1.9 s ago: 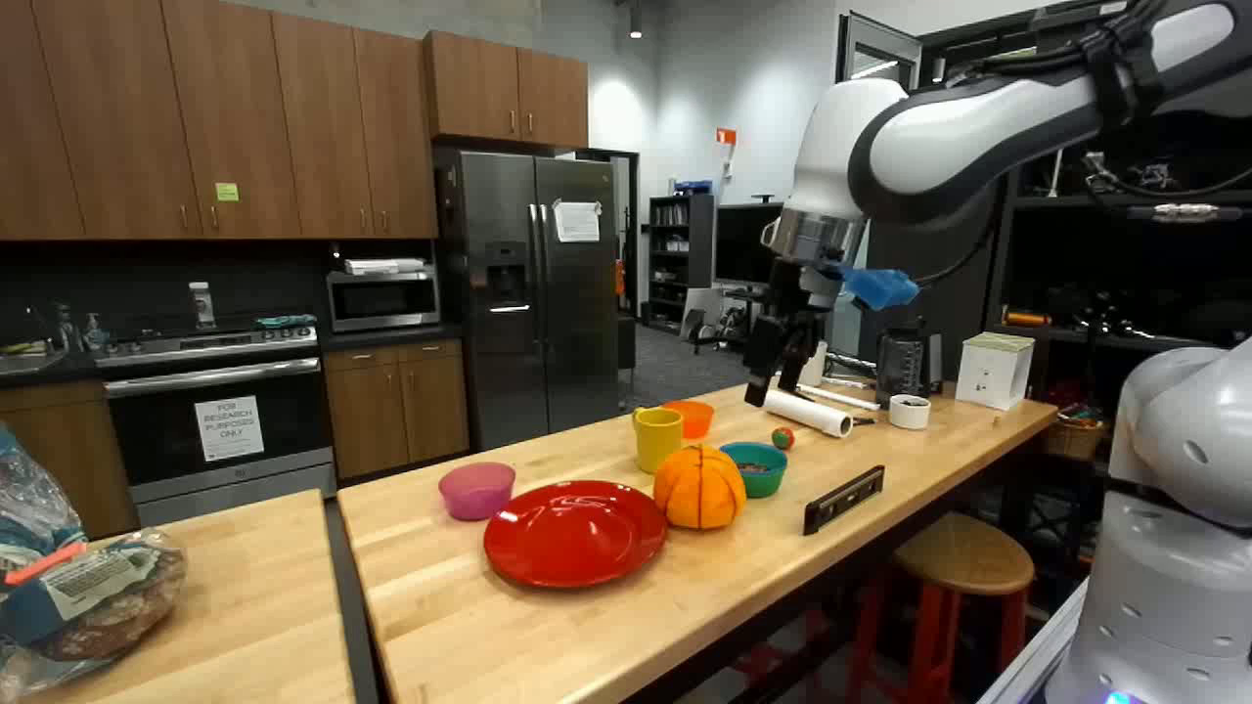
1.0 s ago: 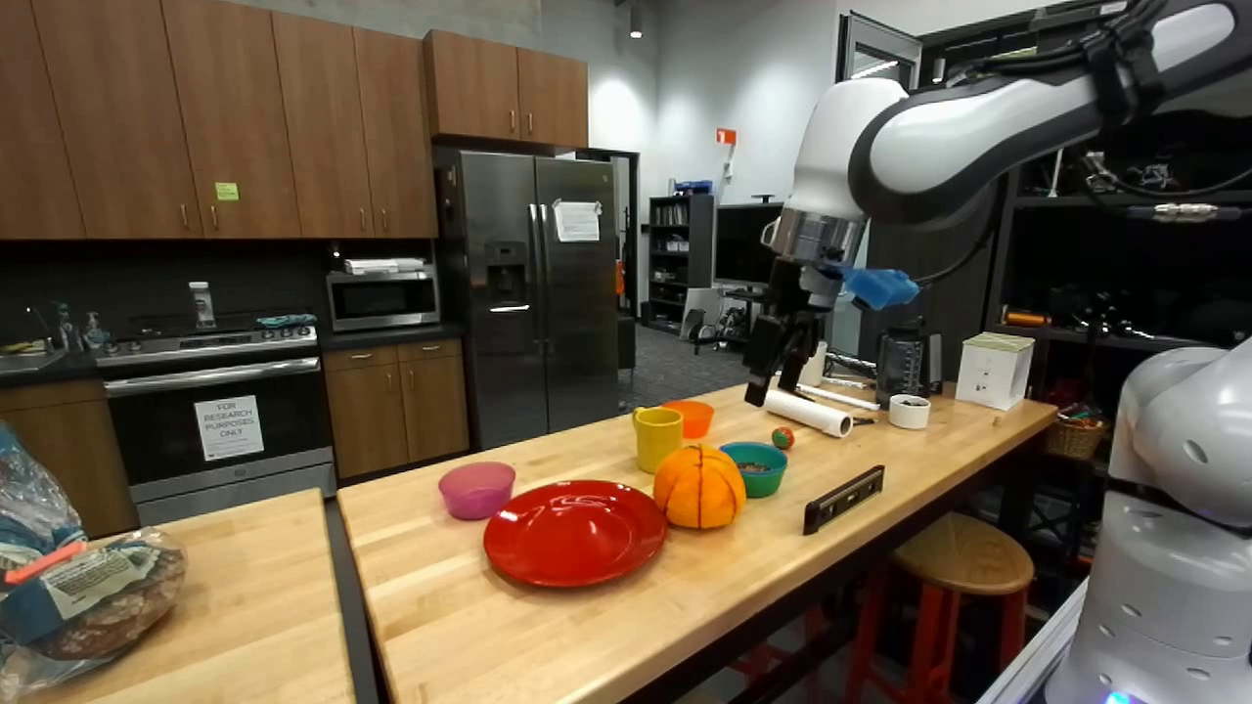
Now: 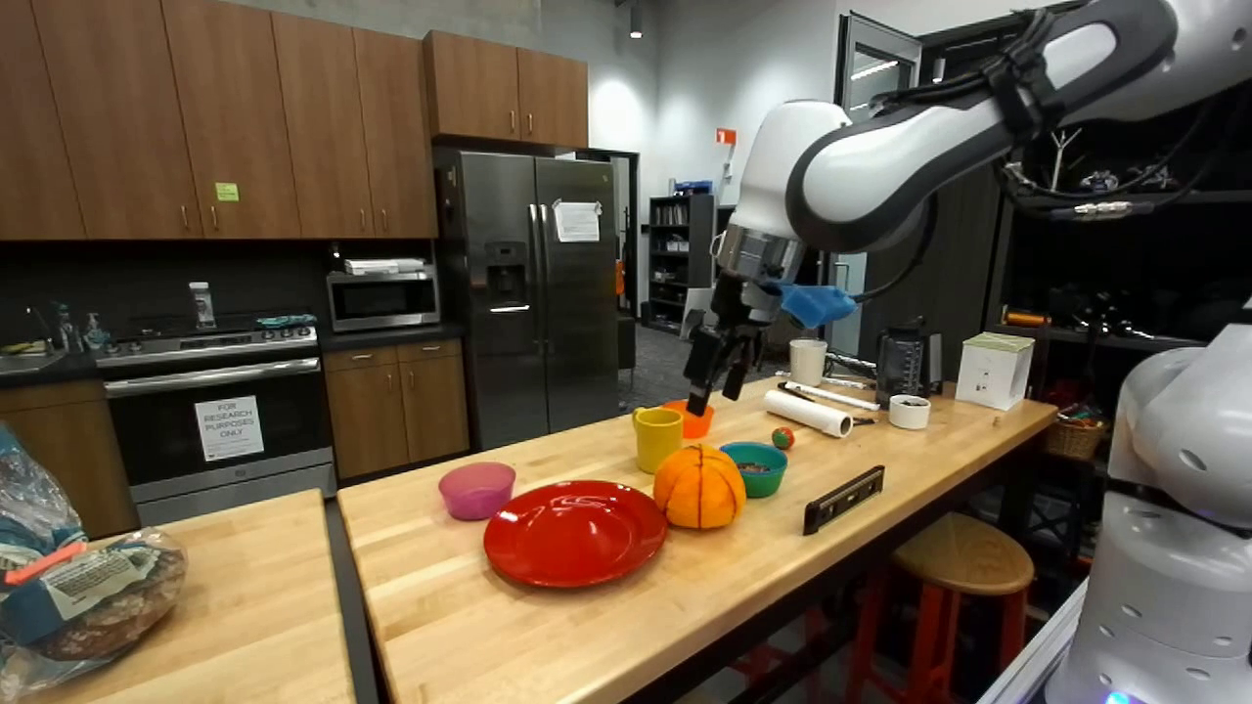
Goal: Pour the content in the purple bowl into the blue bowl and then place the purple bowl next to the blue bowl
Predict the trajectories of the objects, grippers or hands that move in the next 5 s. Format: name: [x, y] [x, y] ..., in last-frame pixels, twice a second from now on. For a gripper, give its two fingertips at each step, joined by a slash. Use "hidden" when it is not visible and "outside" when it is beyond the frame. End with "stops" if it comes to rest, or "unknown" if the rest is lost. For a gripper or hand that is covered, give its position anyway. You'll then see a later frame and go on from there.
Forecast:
gripper: [727, 402]/[695, 417] [664, 414]/[628, 429] [602, 421]/[565, 440] [557, 425]/[523, 449] [511, 442]/[479, 470] [489, 454]/[459, 484] [485, 452]/[455, 482] [487, 461]/[458, 491] [485, 482]/[454, 513] [480, 503]/[462, 522] [470, 507]/[468, 510]

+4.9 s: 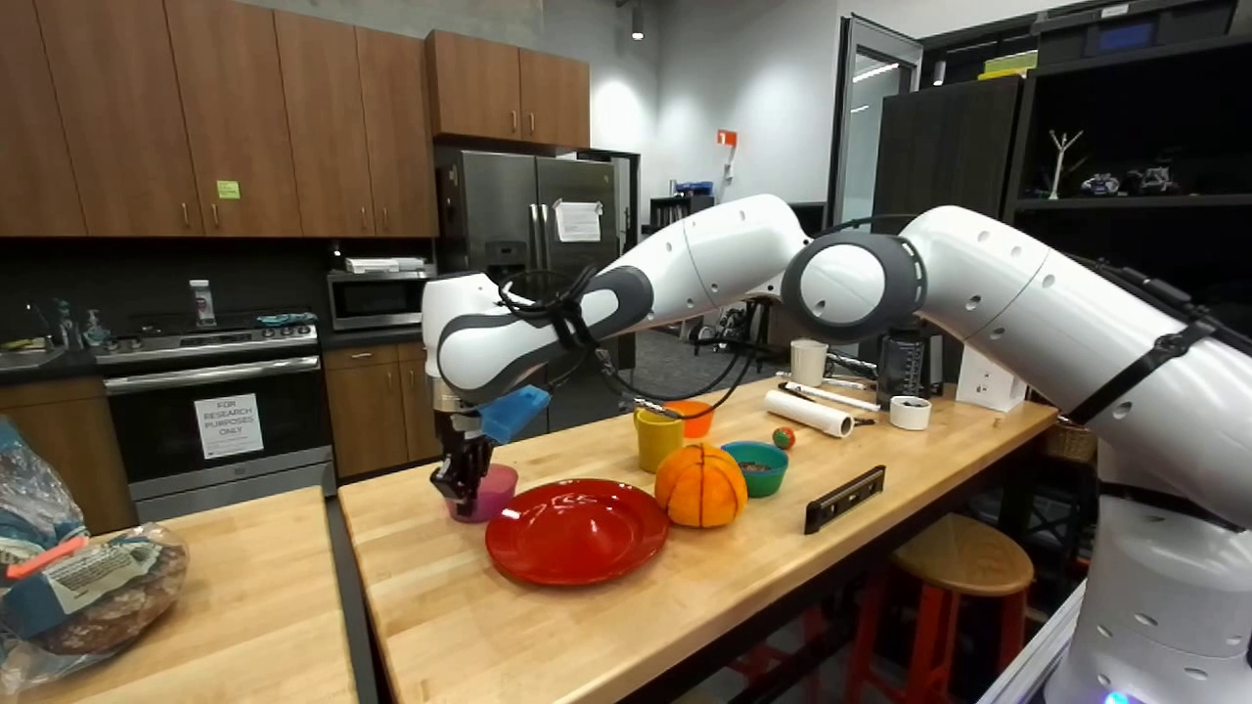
purple bowl: [481, 493] [483, 483] [488, 463] [522, 440] [589, 431] [651, 421] [705, 410] [722, 412] stops
gripper: [473, 509]/[468, 514] [466, 496]/[465, 497] [464, 473]/[463, 475] [492, 452]/[490, 454] [559, 437]/[557, 438] [650, 428]/[649, 429] [693, 408]/[692, 408] [708, 409]/[707, 409] [709, 403]/[708, 402] [713, 399]/[712, 399] [721, 394]/[720, 393]

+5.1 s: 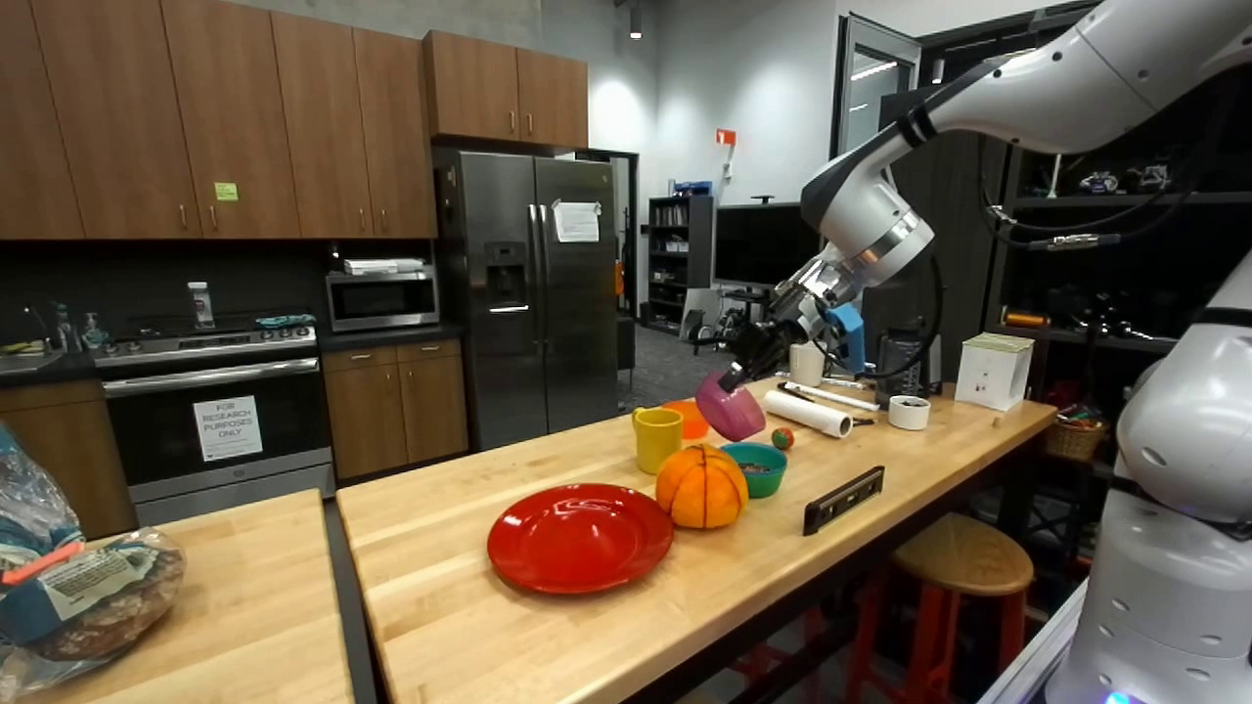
purple bowl: [730, 407] [736, 400] [741, 385] [740, 379] [738, 373] [738, 369] stops
gripper: [722, 393]/[721, 393] [731, 387]/[730, 386] [739, 370]/[739, 368] [741, 356]/[741, 354] [740, 350]/[740, 348] [740, 348]/[740, 346] [742, 343]/[743, 342] [745, 341]/[746, 340] stops

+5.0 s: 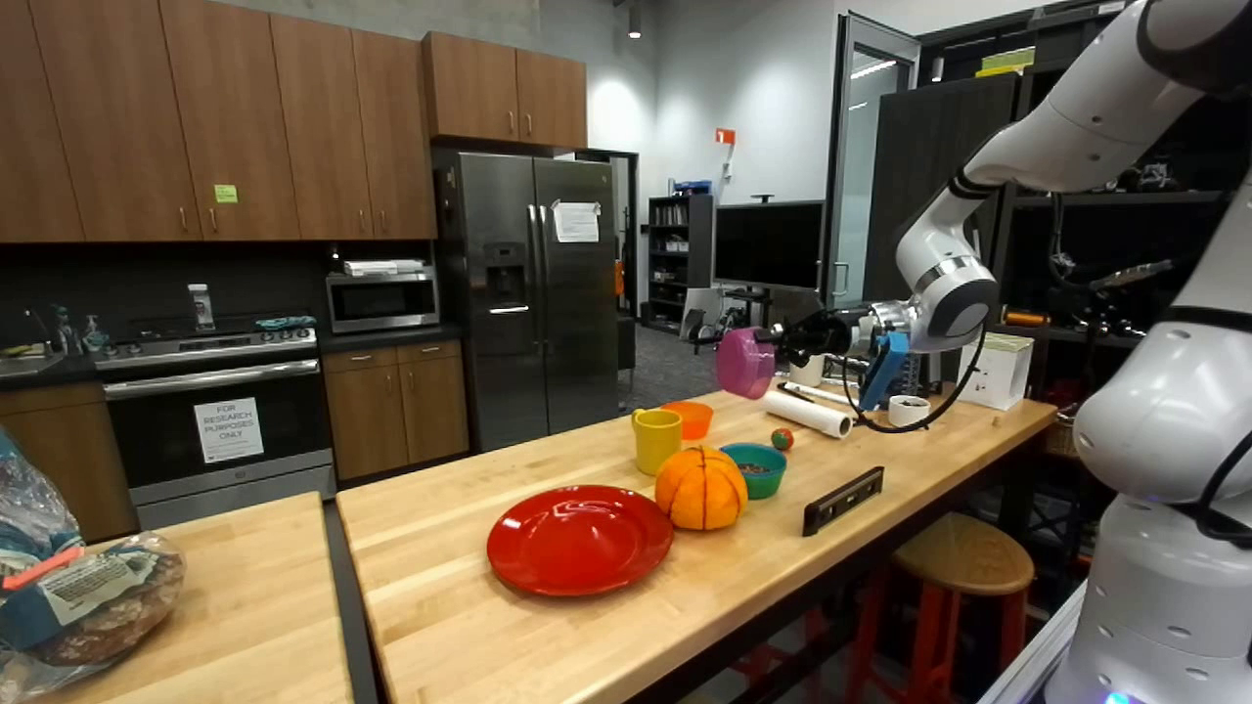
purple bowl: [745, 364] [750, 351] [757, 362] [785, 377] [799, 392] [810, 409] [819, 428] [829, 440] [830, 449] [823, 462] [820, 465]
gripper: [752, 341]/[753, 339] [746, 332]/[746, 331] [744, 354]/[743, 353] [763, 385]/[762, 385] [780, 384]/[778, 385] [789, 410]/[788, 410] [794, 429]/[793, 429] [804, 442]/[802, 443] [804, 454]/[802, 455] [800, 451]/[796, 452] [805, 442]/[780, 450]

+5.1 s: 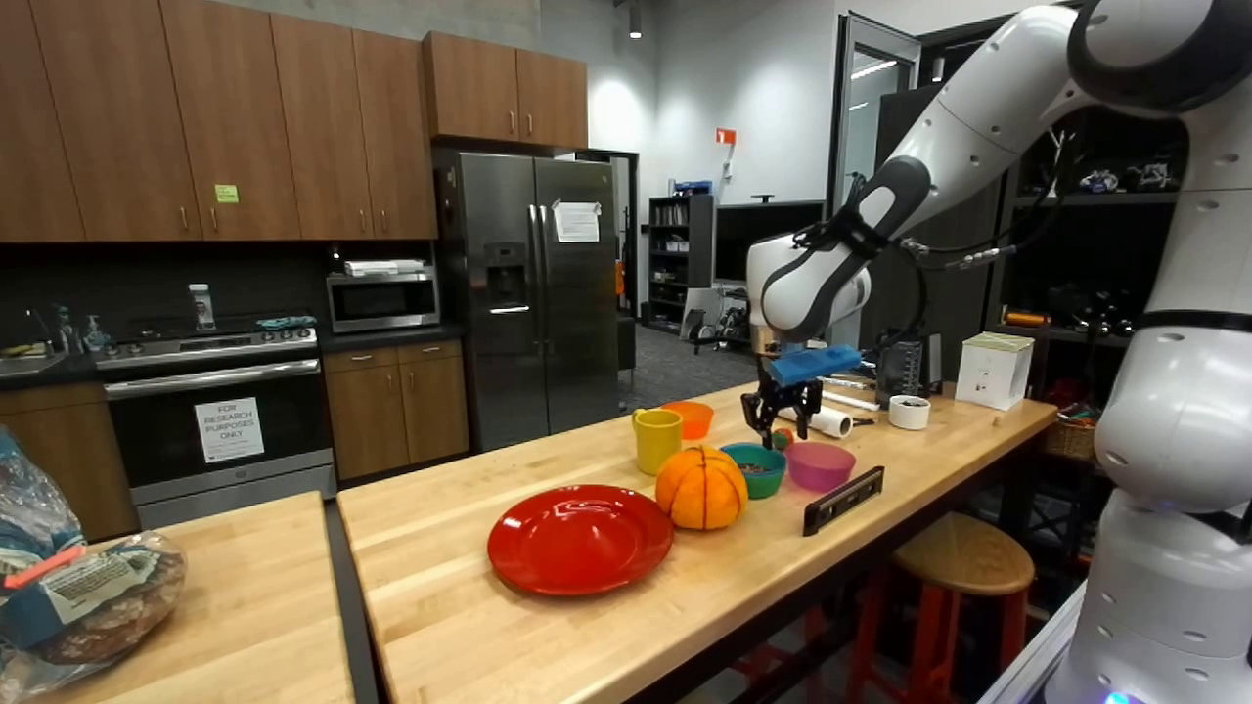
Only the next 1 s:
gripper: [801, 439]/[770, 448] [785, 424]/[743, 434] [788, 422]/[747, 433]

